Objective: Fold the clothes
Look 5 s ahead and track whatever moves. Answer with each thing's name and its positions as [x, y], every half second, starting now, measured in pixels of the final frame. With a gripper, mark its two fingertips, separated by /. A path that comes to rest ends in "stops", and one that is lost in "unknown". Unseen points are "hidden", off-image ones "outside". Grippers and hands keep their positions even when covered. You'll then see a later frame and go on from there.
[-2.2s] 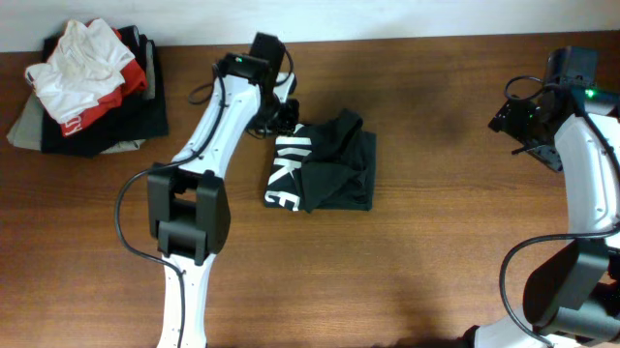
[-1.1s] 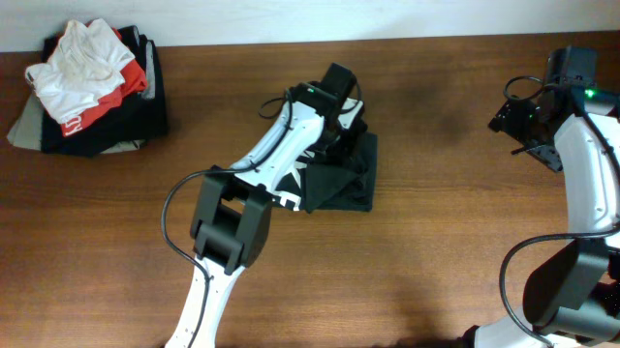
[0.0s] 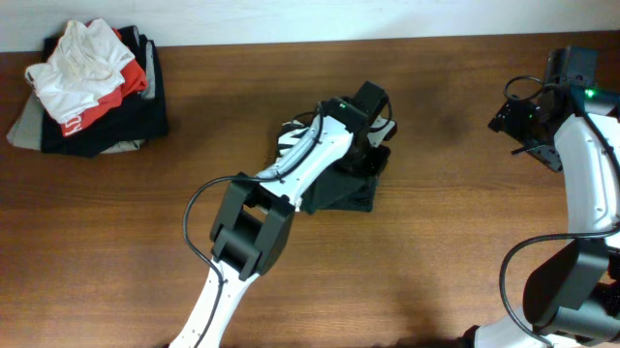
robot's left gripper: [377, 172]/[382, 173] [368, 124]/[389, 134] [296, 146]/[303, 147] [343, 196]/[344, 196] [388, 217]/[388, 217] [365, 142]/[374, 146] [366, 164]/[371, 165] [378, 166]/[382, 167] [388, 141]/[417, 151] [309, 105]/[352, 110] [245, 126]/[282, 118]

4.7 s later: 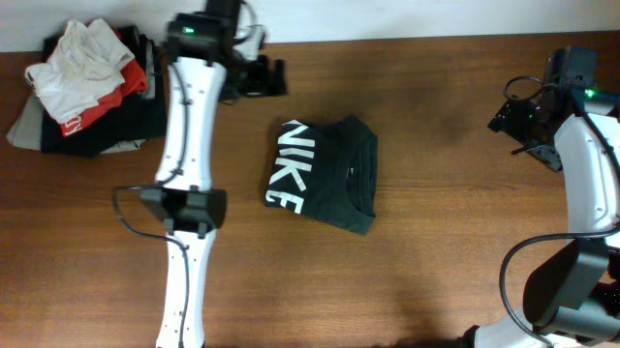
black Nike T-shirt: [325, 172] [325, 172] [338, 173] [348, 169] [286, 113] [189, 75] [143, 55] [109, 51] [88, 58] [87, 60] [92, 63]
robot's left gripper: [250, 93]/[292, 89] [261, 151]/[295, 145] [294, 164]/[322, 162] [317, 155]/[318, 155] [255, 98]/[256, 98] [165, 62]/[166, 62] [111, 33]/[112, 32] [54, 34]/[56, 34] [47, 66]/[52, 64] outside [60, 64]/[60, 64]

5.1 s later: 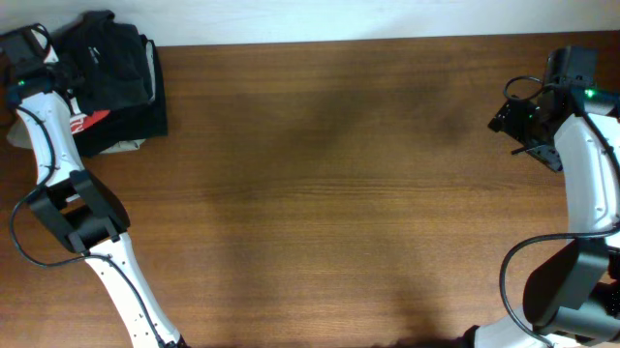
robot's left gripper: [66, 71]/[66, 71] outside [30, 3]/outside [35, 8]/outside [35, 8]/outside [35, 8]/outside [36, 8]/outside [36, 8]/outside [36, 8]/outside [36, 8]/outside [55, 2]/outside
robot's right gripper: [502, 127]/[544, 156] [502, 127]/[544, 156] [502, 127]/[544, 156] [509, 100]/[560, 131] [544, 116]/[602, 151] [522, 179]/[574, 204] [460, 200]/[507, 205] [446, 201]/[489, 204] [440, 207]/[483, 212] stops

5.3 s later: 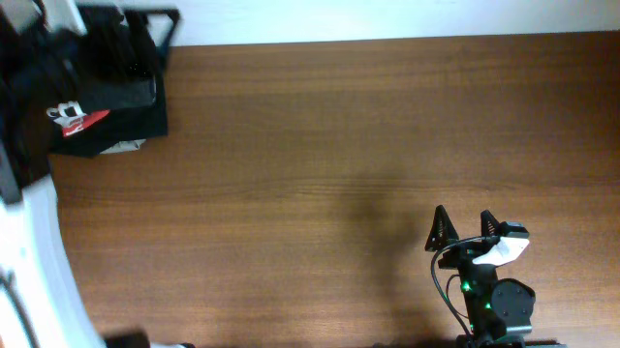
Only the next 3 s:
robot's left gripper: [124, 16]/[181, 21] [169, 182]/[223, 186] [177, 209]/[229, 220] [168, 208]/[223, 218] [157, 221]/[210, 221] stops

